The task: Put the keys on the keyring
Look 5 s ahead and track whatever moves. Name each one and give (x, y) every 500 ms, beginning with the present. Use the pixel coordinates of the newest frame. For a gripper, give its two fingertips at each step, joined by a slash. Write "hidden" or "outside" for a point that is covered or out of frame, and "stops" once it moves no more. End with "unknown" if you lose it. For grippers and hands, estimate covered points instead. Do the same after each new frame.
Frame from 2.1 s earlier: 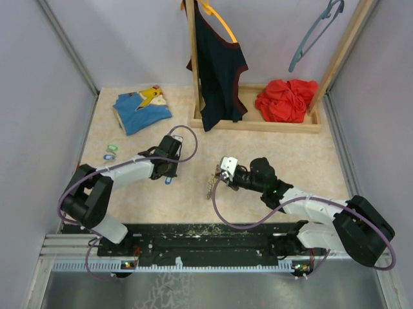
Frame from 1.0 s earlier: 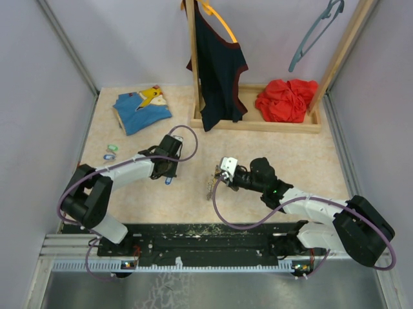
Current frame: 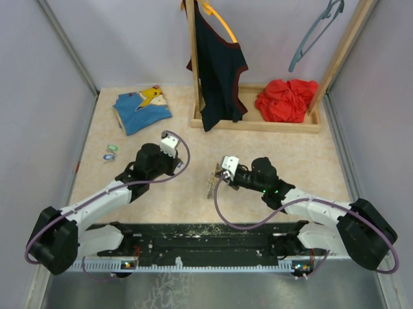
key with blue tag: (181, 165) (190, 162) (196, 171) (203, 181) stops
robot's left gripper: (180, 160)/(180, 160) (190, 160)/(190, 160) (200, 175)/(200, 175) (204, 181)/(204, 181) stops

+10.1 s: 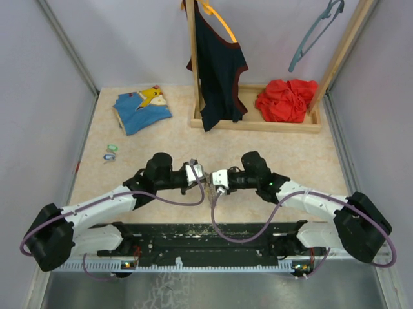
robot's left gripper: (205, 179)/(205, 179) (205, 179)/(205, 179) (197, 177)/(200, 184) (198, 175)/(200, 183) (203, 177)/(204, 184) (205, 179)/(206, 185) stops

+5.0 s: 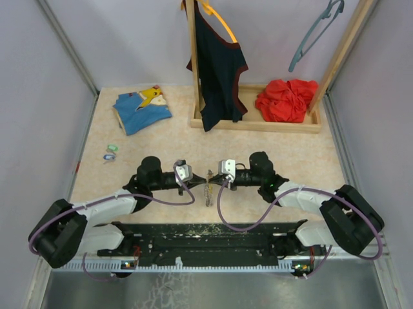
robot's left gripper: (206, 181)/(206, 181) (206, 180)/(206, 180) (207, 181)/(207, 181) (207, 180)/(207, 181) (197, 176)/(198, 182) (200, 174)/(201, 179) (201, 176)/(202, 180) (201, 177)/(202, 181) (201, 176)/(202, 180) (203, 181)/(203, 181) (205, 177)/(205, 177)

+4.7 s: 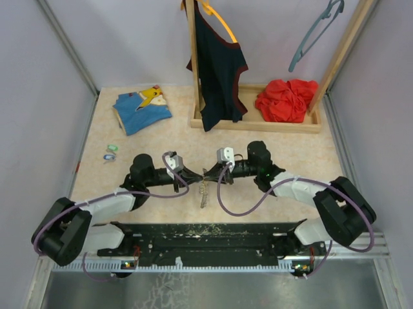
robot's left gripper: (203, 178)/(203, 178) (206, 178)/(206, 178) (207, 180)/(207, 180) (207, 182)/(207, 182) (206, 178)/(207, 182) (196, 174)/(199, 182) (201, 177)/(203, 187) (206, 178)/(206, 185) (208, 185)/(208, 185) (206, 179)/(208, 189) (198, 170)/(204, 190)

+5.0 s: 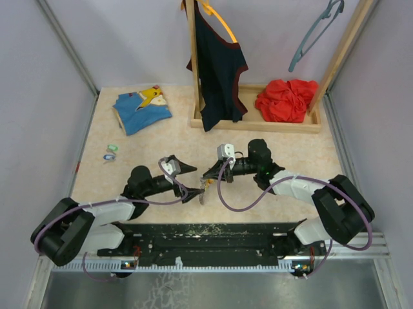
keyring with chain and yellow tag: (205, 187) (206, 188) (207, 187) (208, 187) (207, 187) (207, 187) (208, 188) (211, 185) stops
robot's left gripper: (198, 170)/(204, 190) (191, 164)/(201, 182) (193, 169)/(200, 183) (201, 174)/(204, 185) (204, 173)/(206, 181) (206, 177)/(206, 181) (206, 180)/(206, 180) (208, 175)/(208, 175) (209, 175)/(209, 175) (207, 178)/(207, 178) (206, 178)/(206, 178)
robot's right gripper: (203, 176)/(203, 175) (203, 177)/(203, 176) (204, 177)/(204, 177) (204, 177)/(204, 176) (204, 176)/(204, 176) (204, 176)/(204, 176) (204, 177)/(204, 176) (211, 174)/(211, 170) (214, 176)/(214, 170) (211, 177)/(210, 172) (208, 180)/(207, 175)

